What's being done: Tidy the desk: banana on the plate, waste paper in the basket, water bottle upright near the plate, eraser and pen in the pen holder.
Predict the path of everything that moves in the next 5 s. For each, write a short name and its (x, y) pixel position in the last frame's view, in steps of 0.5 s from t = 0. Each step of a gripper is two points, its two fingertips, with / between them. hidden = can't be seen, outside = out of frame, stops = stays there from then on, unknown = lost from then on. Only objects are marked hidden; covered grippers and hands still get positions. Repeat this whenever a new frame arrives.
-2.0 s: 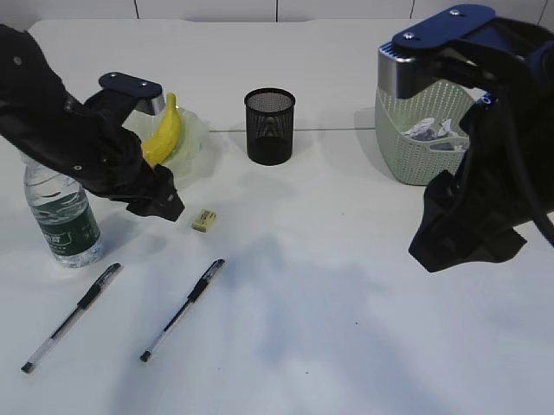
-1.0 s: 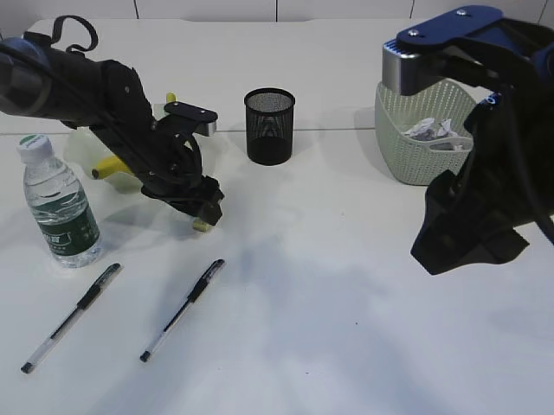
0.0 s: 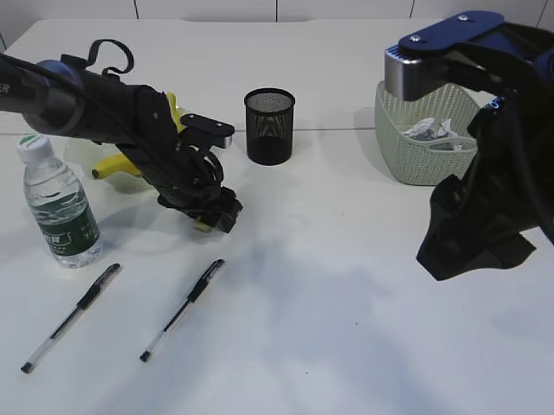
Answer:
robot's left gripper: (201, 215)/(227, 225) (191, 215)/(217, 225) (196, 217)/(212, 223) (197, 219)/(210, 224) (194, 202)/(208, 207) (192, 198)/(213, 206) (192, 210)/(214, 218) (194, 215)/(212, 222) (196, 217)/(209, 222) (195, 203)/(207, 208) (192, 198)/(213, 206)

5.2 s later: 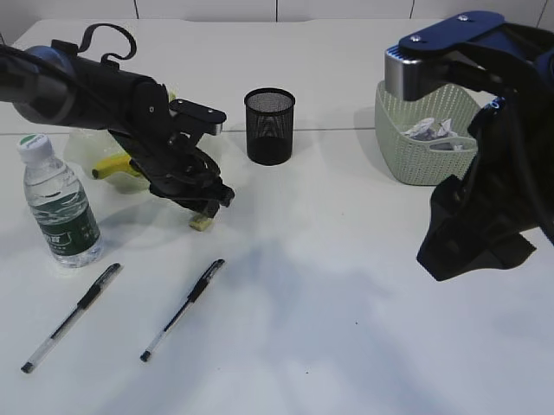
small yellow eraser: (202, 220) (201, 220) (200, 220) (200, 218) (198, 203) (197, 184) (201, 161) (210, 132) (215, 119) (216, 114) (224, 102)
robot's left gripper: (192, 203)/(213, 211) (192, 216)/(213, 224) (197, 218)/(208, 222) (198, 217)/(207, 220) (197, 199)/(206, 202) (195, 180)/(205, 184) (200, 157)/(209, 160) (209, 127)/(218, 130) (218, 104)/(227, 107) (213, 105)/(223, 108) (206, 94)/(215, 96)

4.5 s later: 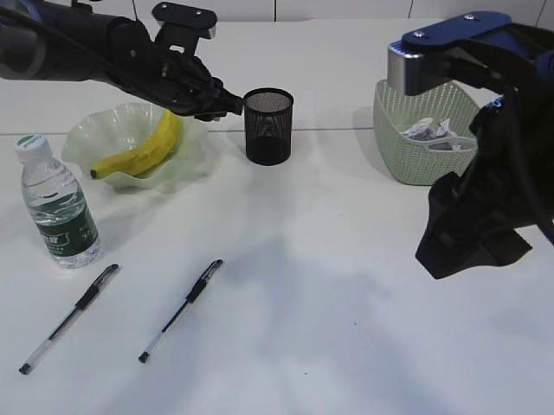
small yellow eraser: (216, 114) (224, 102) (232, 90) (244, 82) (257, 79) (261, 75) (261, 71) (263, 71) (265, 73) (266, 96) (269, 135)
robot's left gripper: (212, 106)/(221, 108) (206, 92)/(215, 94) (229, 82)/(237, 83) (247, 74)/(255, 74) (255, 74)/(262, 76) (261, 72)/(267, 74) (259, 66)/(266, 69) (260, 74)/(266, 77) (262, 72)/(270, 75) (261, 72)/(271, 76) (263, 76)/(274, 82)

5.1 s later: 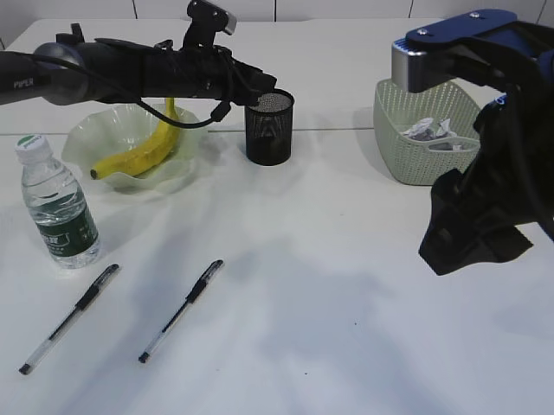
robot's left gripper: (261, 76)/(272, 82) (242, 69)/(253, 78) (212, 78)/(224, 85) (175, 85)/(191, 89) (126, 61)/(145, 65) (100, 5)/(122, 10) (70, 35)/(93, 42) (13, 46)/(39, 53) outside outside outside/(8, 323)
robot's right gripper: (437, 257)/(476, 226) (437, 257)/(476, 226) (437, 257)/(476, 226) (438, 256)/(477, 225) (457, 239)/(498, 208) (453, 242)/(494, 212) stops

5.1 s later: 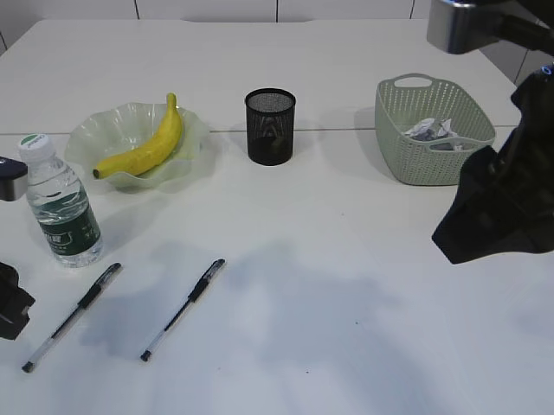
clear pen with black grip: (71, 317) (71, 317) (71, 317) (71, 317) (71, 317) (70, 316) (69, 311) (67, 306) (66, 271) (100, 222) (142, 173)
robot's left gripper: outside/(12, 326) (10, 342)/(32, 351) (21, 338)/(41, 349) (26, 358)/(45, 370) (20, 360)/(39, 369) (27, 364)/(38, 368) (31, 367)/(34, 368) (20, 359)/(23, 360) (12, 328)/(15, 330) (57, 284)/(61, 285) (115, 238)/(118, 239)
robot's right gripper: (452, 243)/(492, 212) (451, 244)/(491, 213) (452, 245)/(489, 212) (452, 246)/(489, 212) (453, 246)/(488, 211) (453, 246)/(488, 211) (453, 247)/(488, 211) (453, 247)/(489, 212) (437, 228)/(473, 194) (398, 183)/(437, 155) (361, 125)/(403, 103)

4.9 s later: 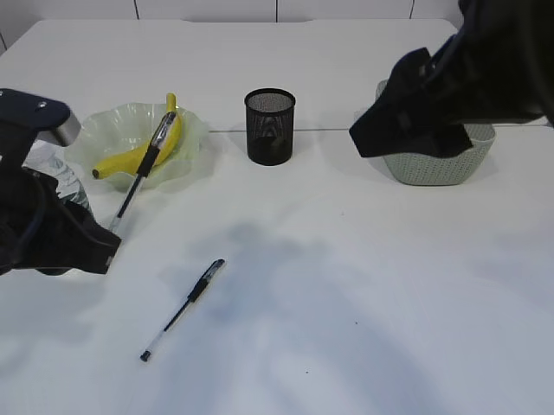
clear pen with black grip: (136, 183) (174, 120) (219, 65) (255, 31) (268, 15) (265, 10) (256, 7) (251, 5) (264, 11) (277, 17) (283, 19)
robot's left gripper: (105, 245)/(109, 247) (144, 193)/(147, 194) (207, 141)/(210, 143) (244, 100)/(248, 102) (265, 81)/(269, 83) (267, 76)/(271, 77) (258, 70)/(262, 72) (256, 81)/(260, 82) (271, 89)/(275, 91) stops
robot's right gripper: (366, 135)/(409, 113) (325, 50)/(372, 41) (316, 22)/(364, 13) outside outside outside outside outside outside outside outside

